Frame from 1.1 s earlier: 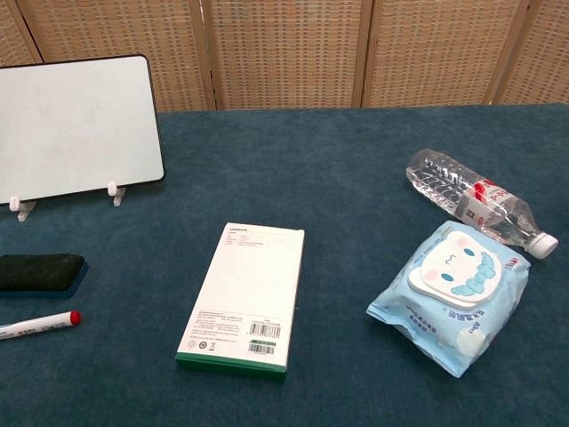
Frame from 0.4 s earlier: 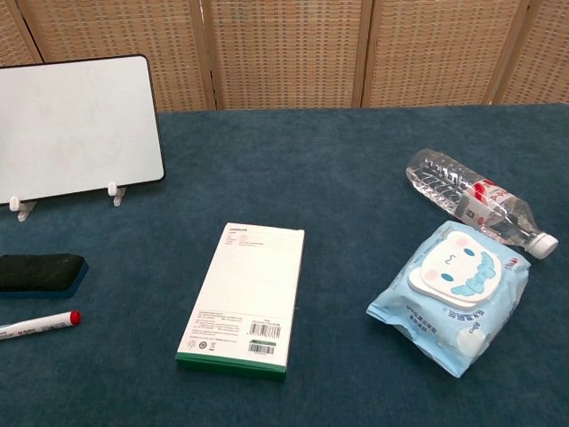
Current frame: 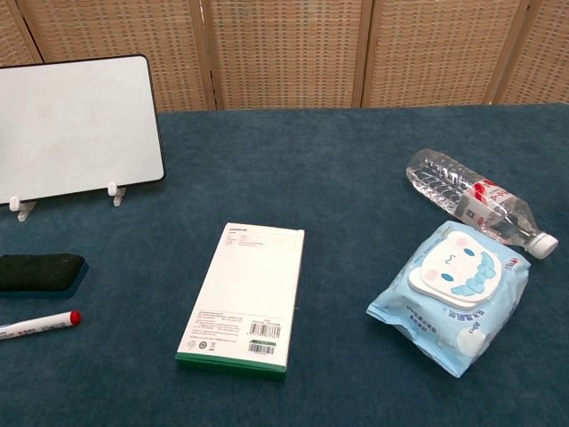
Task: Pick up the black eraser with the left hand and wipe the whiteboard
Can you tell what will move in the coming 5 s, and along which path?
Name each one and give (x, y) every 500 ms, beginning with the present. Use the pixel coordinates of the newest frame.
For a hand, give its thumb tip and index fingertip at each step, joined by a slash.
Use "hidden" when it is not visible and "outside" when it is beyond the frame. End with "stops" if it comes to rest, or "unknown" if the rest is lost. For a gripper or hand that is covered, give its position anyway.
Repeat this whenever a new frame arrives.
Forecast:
black eraser with blue base: (38, 275) (38, 275) (38, 275) (38, 275) (38, 275) (38, 275) (38, 275) (43, 270) (39, 230) (25, 157) (35, 110)
five-fingered robot hand: outside outside outside (2, 278)/(10, 225) (10, 284)/(45, 228) (15, 291)/(53, 237) (24, 296)/(58, 246) (36, 291)/(62, 252) (36, 252)/(58, 213) (23, 180)/(41, 141) (31, 132)/(49, 95)

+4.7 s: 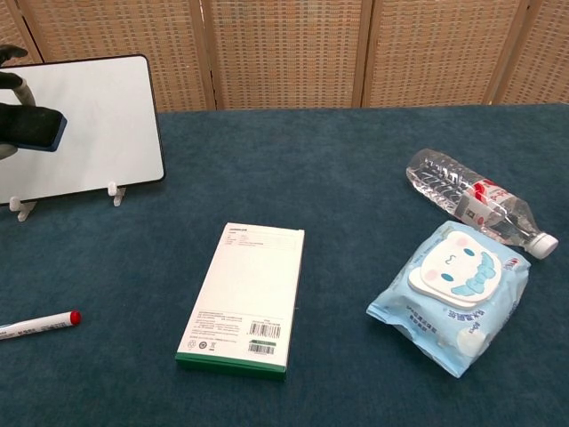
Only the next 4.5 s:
black eraser with blue base: (18, 125) (47, 100) (55, 101) (67, 109) (64, 123) (61, 128) (56, 136) (53, 139) (56, 136) (58, 134)
five-fingered robot hand: (16, 149)/(32, 109) (41, 121)/(60, 85) (47, 118)/(70, 86) (56, 126)/(81, 97) (53, 137)/(80, 110) (50, 142)/(78, 115) (42, 149)/(72, 119) (33, 152)/(68, 116) (43, 140)/(83, 80) (54, 136)/(81, 41)

